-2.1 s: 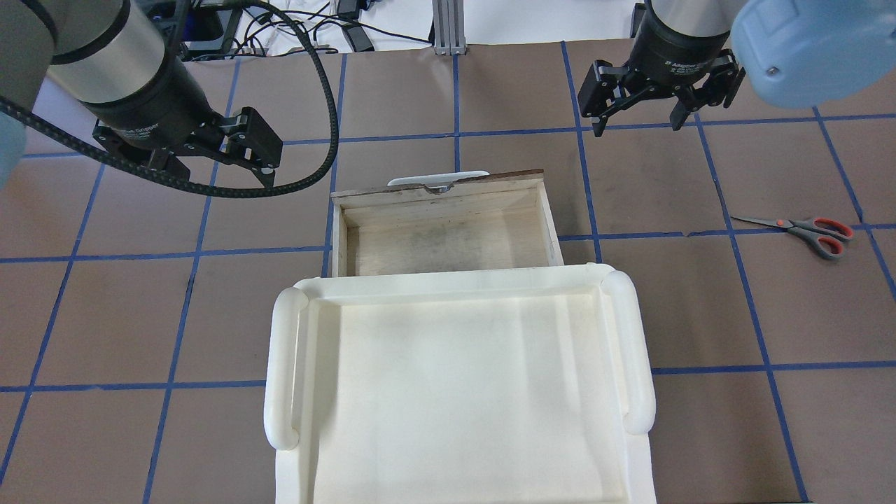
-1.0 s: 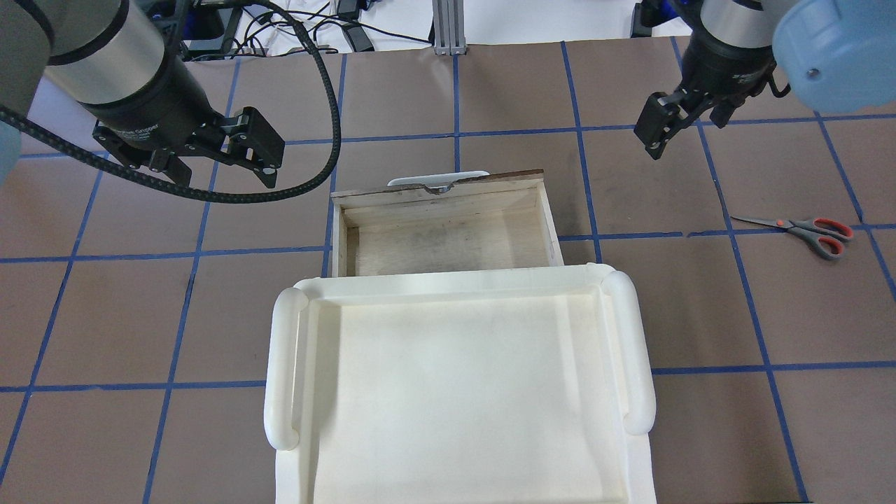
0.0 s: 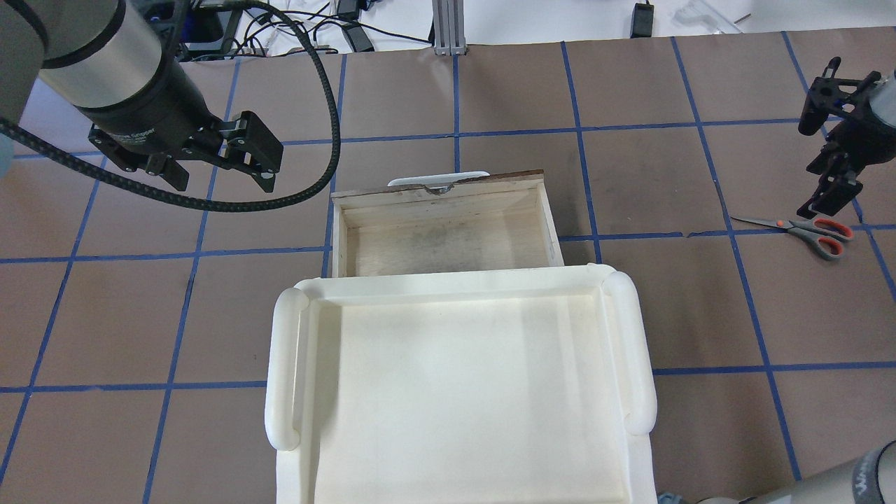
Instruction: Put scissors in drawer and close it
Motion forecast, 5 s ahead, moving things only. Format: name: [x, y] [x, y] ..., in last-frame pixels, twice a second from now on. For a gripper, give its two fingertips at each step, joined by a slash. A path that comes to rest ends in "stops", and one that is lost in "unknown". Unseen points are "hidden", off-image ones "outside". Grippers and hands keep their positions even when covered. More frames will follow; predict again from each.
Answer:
scissors with orange-grey handles: [804, 232] [804, 232] [804, 232] [804, 232] [804, 232] [804, 230] [804, 231] [799, 200] [794, 162] [739, 137] [637, 154]
robot's right gripper: [802, 211]/[813, 170] [807, 220]/[806, 177] [798, 229]/[793, 188] [799, 235]/[791, 195] [800, 243]/[792, 203] [798, 239]/[792, 212] [795, 235]/[792, 218] [800, 219]/[800, 205] [787, 170]/[789, 154] [723, 142]/[727, 126] [620, 159]/[624, 141]

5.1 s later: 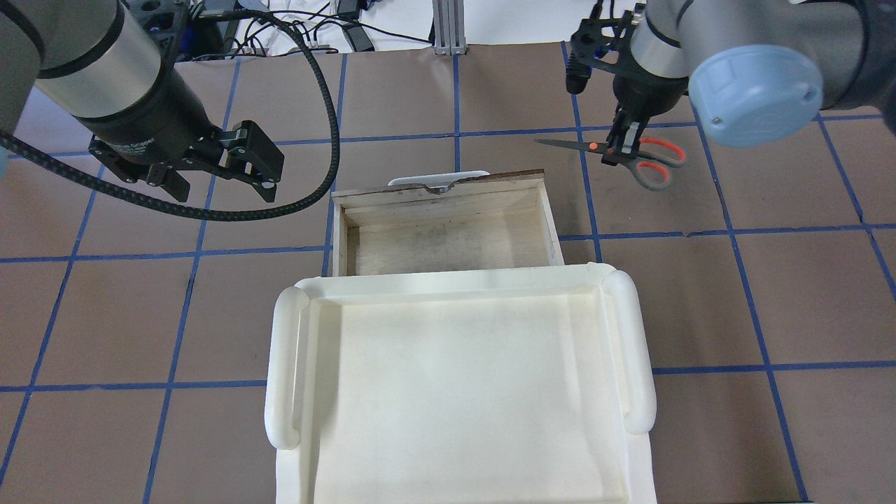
scissors with orange-grey handles: [626, 155] [529, 194] [475, 220] [454, 236] [456, 250] [456, 255] [456, 260] stops
robot's left gripper: [190, 195]/[270, 195] [190, 198]/[270, 198] [185, 203]/[266, 203] [187, 210]/[268, 208] stops
robot's right gripper: [606, 162]/[610, 145] [497, 204]/[501, 186] [464, 226]/[465, 207] [449, 243]/[448, 224] [450, 255]/[449, 237] [450, 260]/[449, 242] [451, 266]/[449, 249] [445, 278]/[443, 254] [438, 245]/[437, 203] [528, 164]/[536, 121] [622, 125]/[655, 88]

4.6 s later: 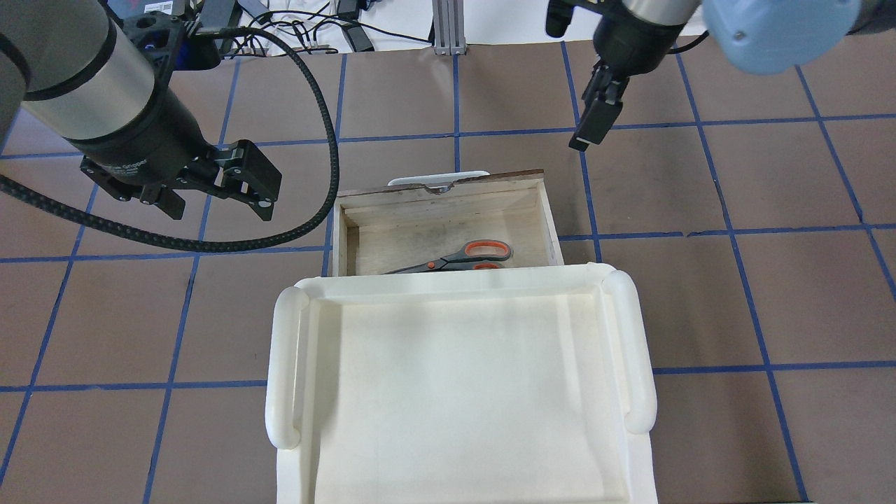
robot's left gripper: [185, 212]/[267, 212] [185, 213]/[267, 213] [192, 216]/[272, 216] [202, 225]/[279, 226] [218, 175]/[289, 175] [252, 181]/[316, 178] [286, 162]/[344, 155] [332, 139]/[388, 132] [378, 134]/[430, 125] [405, 157]/[454, 150] [414, 173]/[463, 168]
robot's right gripper: [568, 149]/[581, 105] [619, 125]/[661, 90] [596, 125]/[661, 102] [602, 105]/[677, 97] [618, 97]/[693, 93] [621, 96]/[697, 92] stops

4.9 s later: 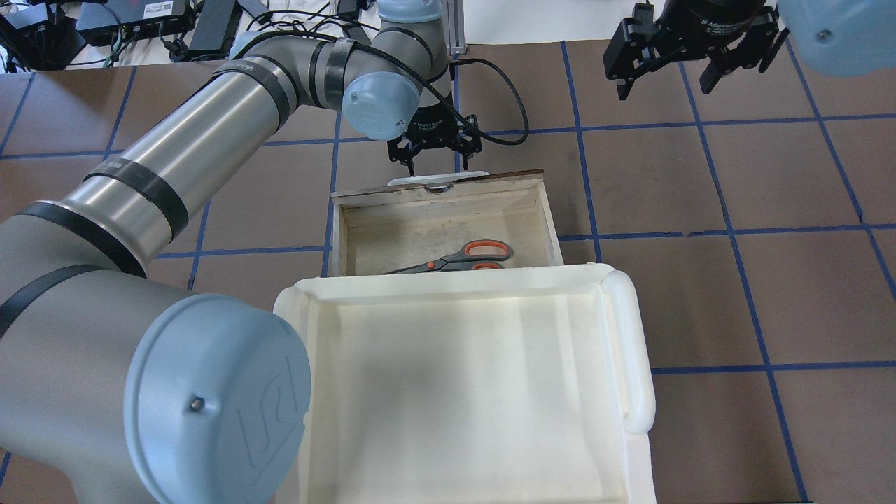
wooden drawer with white handle: [444, 232] [444, 234] [445, 235] [446, 239] [449, 249] [448, 276] [450, 317] hidden hidden hidden hidden
robot's left gripper: [414, 170]/[462, 165] [417, 184]/[464, 179] [418, 193]/[466, 186] [415, 199]/[465, 190] [424, 198]/[475, 187] [425, 216]/[480, 206] [413, 259]/[470, 251] [411, 275]/[470, 268] [424, 224]/[480, 212] [401, 175]/[461, 163] [382, 122]/[449, 117]
robot's right gripper: [624, 93]/[700, 88] [624, 95]/[700, 90] [624, 97]/[700, 91] [625, 97]/[701, 92] [625, 97]/[701, 92] [625, 98]/[701, 92] [625, 98]/[702, 92] [625, 98]/[702, 92] [624, 97]/[701, 92] [610, 108]/[684, 103] [607, 152]/[684, 151]

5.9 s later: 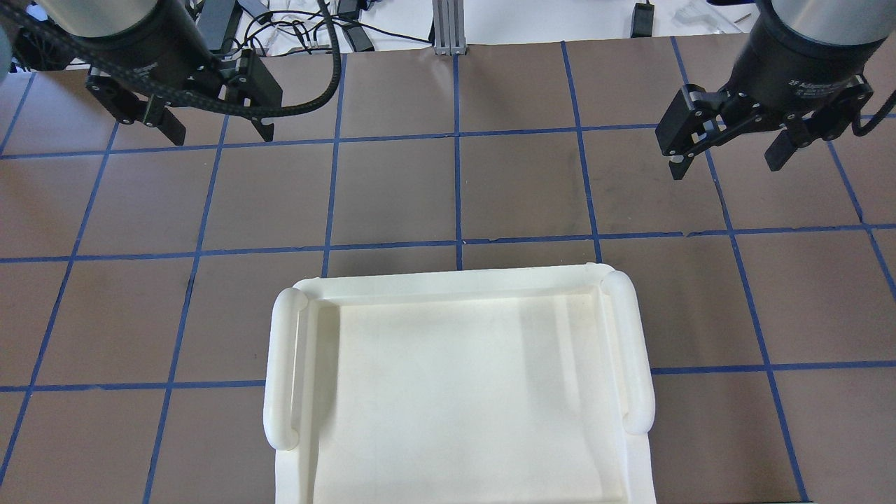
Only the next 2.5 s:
robot's left gripper: [188, 140]/[269, 136] [171, 147]/[251, 133] [216, 130]/[294, 117] [230, 135]/[307, 128] [236, 154]/[314, 147] [223, 152]/[302, 147]
robot's right gripper: [677, 172]/[766, 165] [667, 151]/[752, 144] [660, 142]/[744, 134] [650, 135]/[732, 128] [642, 99]/[721, 92] [639, 99]/[716, 92]

